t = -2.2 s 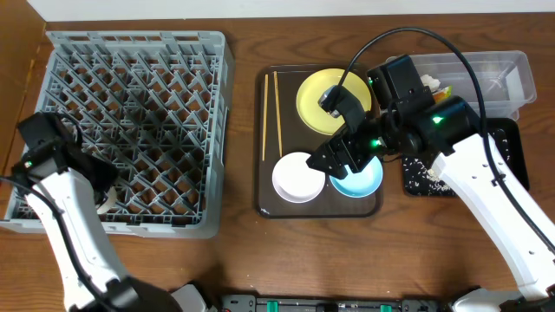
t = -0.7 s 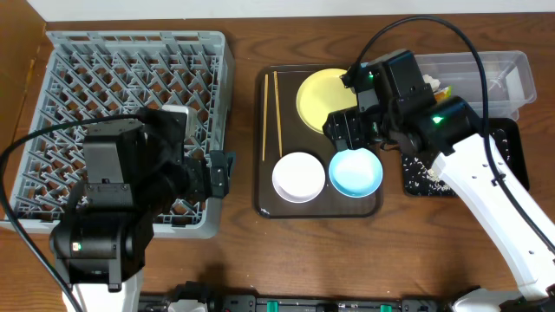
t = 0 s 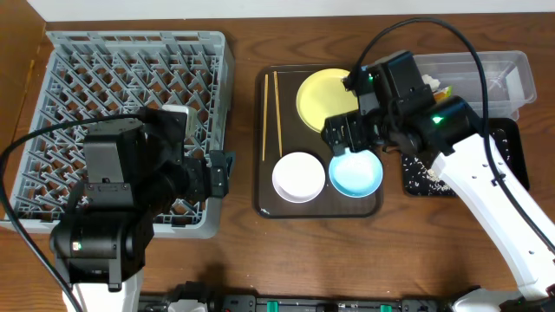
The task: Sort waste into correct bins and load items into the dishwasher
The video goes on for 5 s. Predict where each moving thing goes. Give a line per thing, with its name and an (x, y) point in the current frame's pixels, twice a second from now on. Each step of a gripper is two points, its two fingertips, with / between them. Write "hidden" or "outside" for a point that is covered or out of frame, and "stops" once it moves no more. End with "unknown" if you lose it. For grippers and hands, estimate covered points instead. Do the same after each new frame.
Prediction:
wooden chopstick: (277, 114) (277, 114) (277, 114) (277, 114) (277, 114) (277, 114) (277, 114) (277, 114) (278, 113) (280, 114) (256, 114)
left gripper: (233, 157)/(227, 191) (233, 157)/(227, 191) (233, 157)/(227, 191) (233, 157)/(227, 191) (235, 157)/(229, 191) (240, 156)/(232, 191) (251, 124)/(247, 152) (268, 114)/(278, 117) (274, 121)/(289, 122) (279, 123)/(285, 124) (253, 121)/(259, 122)
right gripper: (336, 155)/(323, 131) (375, 152)/(356, 115) (395, 167)/(410, 143) (416, 182)/(464, 171) (420, 183)/(474, 175) stops

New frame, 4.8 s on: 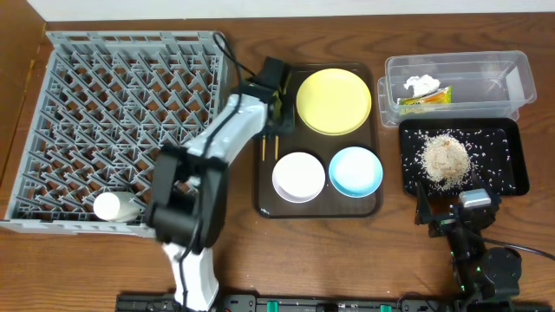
wooden chopstick: (278, 116) (222, 112) (207, 119) (206, 122) (206, 122) (206, 122) hidden hidden hidden (206, 122) (206, 122)
wooden chopstick: (265, 117) (265, 117) (265, 117) (265, 117) (266, 120) (269, 128) (234, 123) hidden hidden (207, 127) (207, 127)
left gripper: (276, 124)/(282, 125) (219, 117)/(225, 118) (205, 120)/(213, 121) (236, 119)/(249, 121) (262, 121)/(277, 123) (266, 128)/(275, 129) (230, 124)/(237, 125) (206, 124)/(218, 126) (247, 112)/(252, 131) (305, 117)/(298, 144) (327, 137)/(321, 157)

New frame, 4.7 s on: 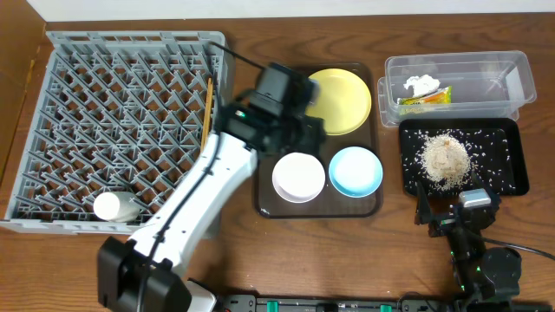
light blue bowl: (356, 172) (353, 173) (351, 175) (260, 133) (173, 101) (167, 106) (171, 111) (180, 115) hidden (194, 132) (194, 132)
pinkish white bowl: (298, 177) (296, 181) (293, 185) (292, 185) (292, 185) (292, 185) (292, 185) (292, 185) (292, 185) (292, 185) (314, 185)
left gripper: (326, 127)/(316, 152) (327, 145)/(324, 160) (328, 163)/(333, 168) (239, 128)/(244, 132) (153, 99)/(158, 104) (147, 102)/(154, 106) (152, 105)/(159, 109) (179, 120)/(190, 125) (222, 147)/(240, 152) (261, 179)/(279, 179) (287, 178)/(297, 179)

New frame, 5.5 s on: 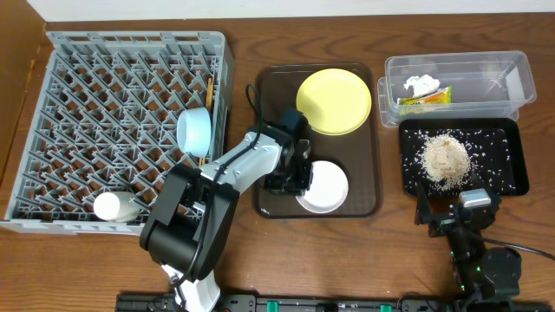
pinkish white bowl: (322, 186) (245, 160) (141, 161) (143, 164) (149, 164) (157, 168) (164, 178) hidden hidden hidden (189, 192)
left gripper: (297, 184)/(306, 185) (220, 162)/(231, 166) (124, 169)/(131, 174) (124, 171)/(131, 177) (131, 171)/(138, 176) (133, 178)/(140, 184) (128, 192)/(137, 198) (126, 185)/(139, 192) (134, 181)/(147, 189) (145, 178)/(159, 186) (168, 175)/(187, 183)

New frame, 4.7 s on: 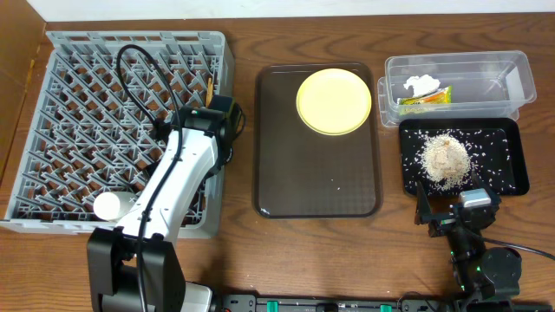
yellow plate: (334, 101) (334, 101) (334, 101) (334, 101) (335, 123) (337, 148) (339, 152) (333, 148) (268, 105) (153, 93) (115, 111)
left gripper: (145, 176)/(160, 186) (184, 174)/(205, 180) (284, 102)/(283, 134) (304, 115)/(309, 125) (308, 128)/(315, 131) (305, 138)/(313, 140) (306, 141)/(314, 143) (292, 142)/(298, 145) (223, 113)/(229, 117) (121, 120)/(126, 126) (101, 132)/(106, 137)

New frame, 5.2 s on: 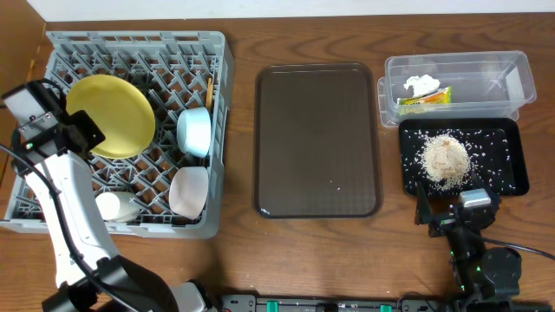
yellow plate: (110, 116) (128, 117) (147, 122) (146, 125) stops
left gripper: (99, 134)/(104, 140) (121, 129)/(127, 133) (152, 134)/(160, 134) (209, 148)/(212, 168) (255, 153)/(254, 191) (242, 139)/(249, 174) (172, 168)/(222, 166) (189, 179)/(235, 179) stops

